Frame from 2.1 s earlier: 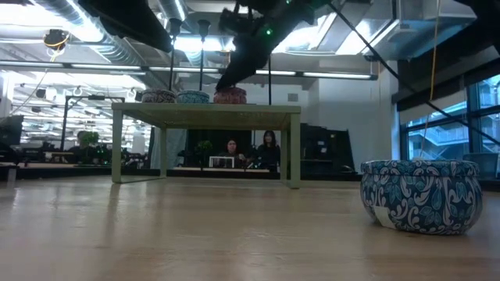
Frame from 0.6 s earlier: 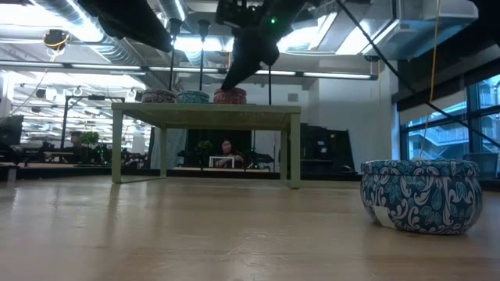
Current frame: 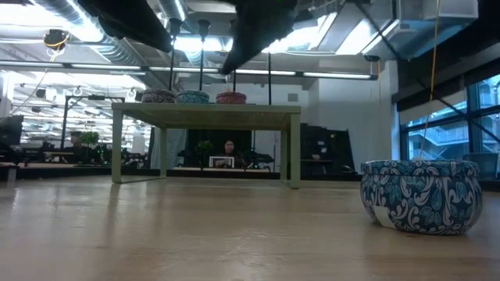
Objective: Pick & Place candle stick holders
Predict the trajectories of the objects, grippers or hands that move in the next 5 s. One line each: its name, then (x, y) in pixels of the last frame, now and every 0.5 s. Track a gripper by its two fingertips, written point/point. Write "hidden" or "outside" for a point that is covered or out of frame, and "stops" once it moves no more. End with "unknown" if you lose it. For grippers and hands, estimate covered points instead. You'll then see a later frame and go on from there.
dark blue floral candle tin: (421, 197) (421, 197) (421, 197) (421, 197) (421, 197) (421, 197) (421, 197) (421, 196) (401, 179) (359, 144) (321, 88)
robot's left gripper: (170, 48)/(168, 43) (170, 48)/(169, 43) (174, 44)/(174, 39) (177, 41)/(177, 35) stops
robot's right gripper: (225, 76)/(225, 76) outside outside outside (462, 31)/(373, 87) (486, 132)/(375, 153) (473, 160)/(369, 168) (472, 184)/(367, 183) (461, 177)/(370, 179) (391, 133)/(332, 135) (334, 83)/(306, 80)

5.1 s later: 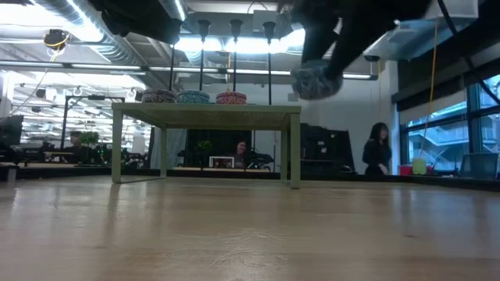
dark blue floral candle tin: (316, 80) (290, 81) (275, 90) (267, 94) (267, 98) stops
robot's right gripper: (330, 78)/(305, 75) (298, 85)/(285, 78) (274, 89)/(267, 86) (269, 92)/(263, 93) (269, 96)/(264, 97) (269, 96)/(264, 97) (268, 95)/(264, 97) (271, 96)/(266, 98) stops

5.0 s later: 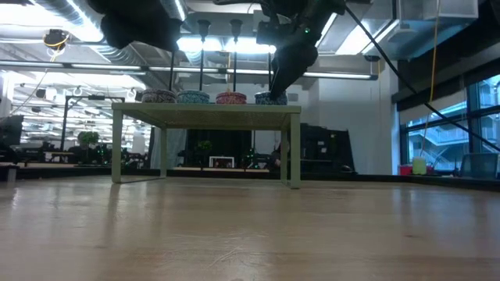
robot's left gripper: (176, 48)/(177, 39) (165, 46)/(163, 34) stops
robot's right gripper: (271, 98)/(269, 99) (269, 95)/(267, 99) (267, 90)/(264, 98) (270, 93)/(268, 100) (271, 90)/(267, 99) (270, 90)/(266, 99) (269, 88)/(265, 97) (270, 89)/(265, 99) (267, 80)/(264, 91) (290, 45)/(278, 66) (320, 6)/(289, 42)

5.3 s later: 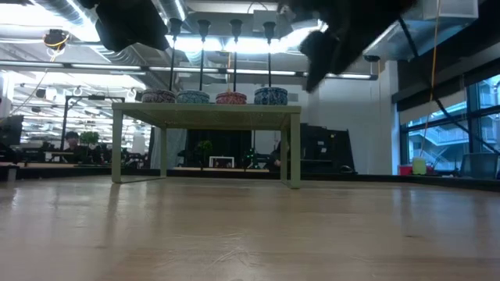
robot's left gripper: (165, 46)/(163, 34) (175, 38)/(172, 28) (188, 40)/(187, 36) (195, 46)/(195, 46) (196, 45)/(196, 45) (196, 45)/(196, 45) (192, 30)/(192, 30) (156, 18)/(156, 18) outside (118, 11)/(118, 11) (99, 9)/(99, 9)
robot's right gripper: (332, 73)/(307, 90) (319, 62)/(303, 85) (281, 36)/(278, 67) (265, 53)/(266, 57) (264, 86)/(264, 86) (266, 95)/(266, 95) (261, 76)/(262, 76) outside outside (392, 15)/(391, 16) (398, 40)/(397, 40)

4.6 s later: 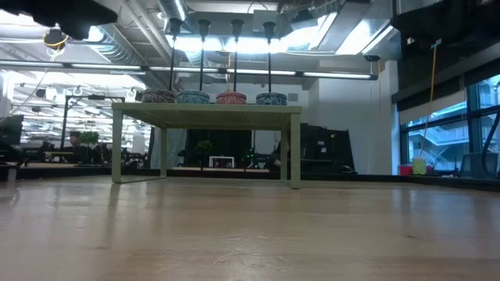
robot's left gripper: (116, 16)/(115, 16) (95, 7)/(95, 7) (92, 14)/(92, 14) (87, 17)/(87, 17) stops
robot's right gripper: (392, 21)/(391, 21) (397, 46)/(397, 46) (394, 70)/(393, 71) stops

